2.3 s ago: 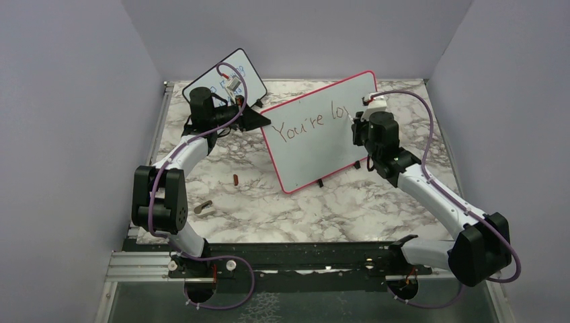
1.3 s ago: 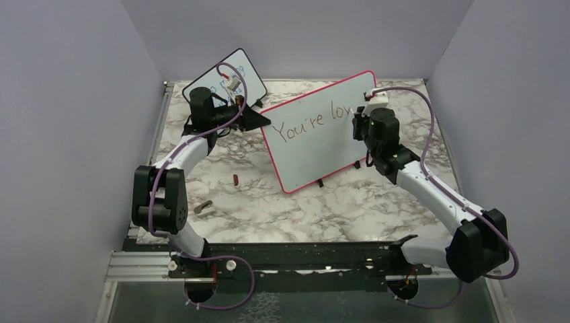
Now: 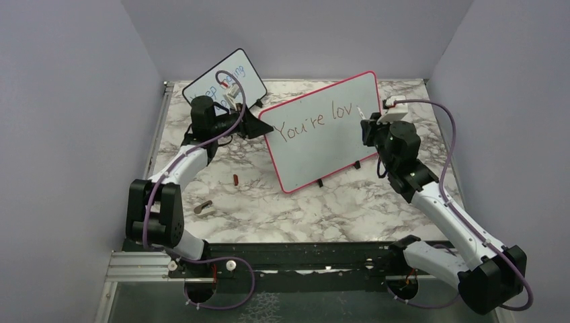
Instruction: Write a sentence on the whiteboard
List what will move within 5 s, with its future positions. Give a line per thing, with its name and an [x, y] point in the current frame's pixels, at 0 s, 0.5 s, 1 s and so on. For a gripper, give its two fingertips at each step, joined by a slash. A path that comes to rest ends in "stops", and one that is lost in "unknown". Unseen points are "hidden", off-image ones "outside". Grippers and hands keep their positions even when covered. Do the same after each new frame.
red-framed whiteboard: [323, 132] [318, 132] [312, 132] stops
white marker pen: [363, 117] [362, 118] [361, 119] [353, 125] [350, 125] [349, 123] stops
robot's left gripper: [270, 126]/[273, 127] [277, 139]/[279, 140] [264, 137]/[264, 137] [260, 144]/[261, 144] stops
robot's right gripper: [364, 120]/[367, 120] [366, 121]/[368, 121] [362, 123]/[365, 123] [353, 129]/[356, 129] [352, 128]/[354, 128] [350, 124]/[353, 124] stops

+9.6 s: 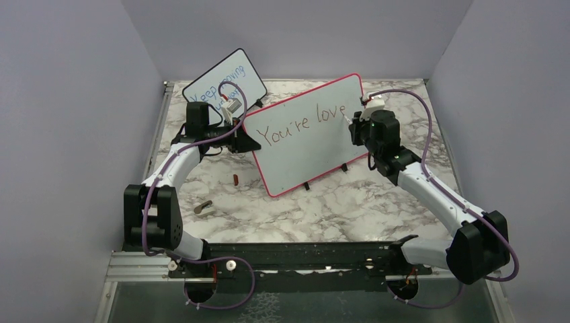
white marker pen: [350, 122] [354, 120] [358, 118] [356, 118] [356, 116] [355, 117] [355, 117] [355, 119] [356, 114] [358, 106] [358, 104]
robot's right gripper: [351, 126]/[354, 125] [354, 123]/[357, 122] [358, 120]/[361, 120] [356, 121]/[359, 121] [355, 116]/[358, 115] [353, 117]/[356, 117] [353, 120]/[356, 119] [355, 123]/[358, 123] [356, 121]/[359, 121] [358, 111]/[361, 111] [356, 108]/[359, 108]

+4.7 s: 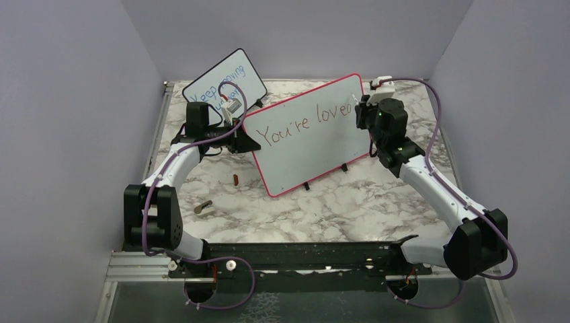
white marker pen: [358, 103] [358, 105] [357, 108] [357, 111] [357, 115] [357, 120] [347, 130] [333, 141] [320, 153] [314, 158] [304, 165]
robot's right gripper: [358, 106]/[361, 106] [355, 109]/[358, 108] [355, 111]/[358, 111] [355, 115]/[358, 114] [355, 119]/[358, 119] [356, 123]/[358, 122] [359, 122]/[362, 122] [336, 141]/[339, 140] [321, 154]/[324, 153] [316, 162]/[319, 161] [307, 168]/[310, 167]

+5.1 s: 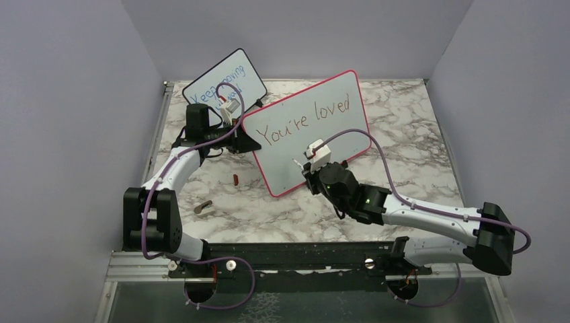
white marker pen: [302, 167] [299, 169] [296, 172] [293, 173] stops

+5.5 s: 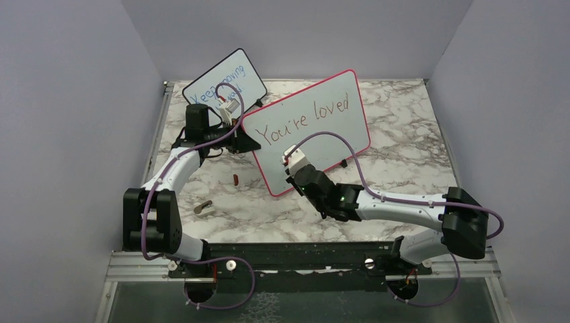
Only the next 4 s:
robot's right gripper: [295, 172]/[298, 170] [299, 174]/[301, 172] [299, 170]/[301, 168] [299, 163]/[301, 161] [296, 157]/[299, 156] [296, 159]/[298, 157] [297, 163]/[299, 161] [298, 168]/[301, 166] [301, 172]/[303, 170]

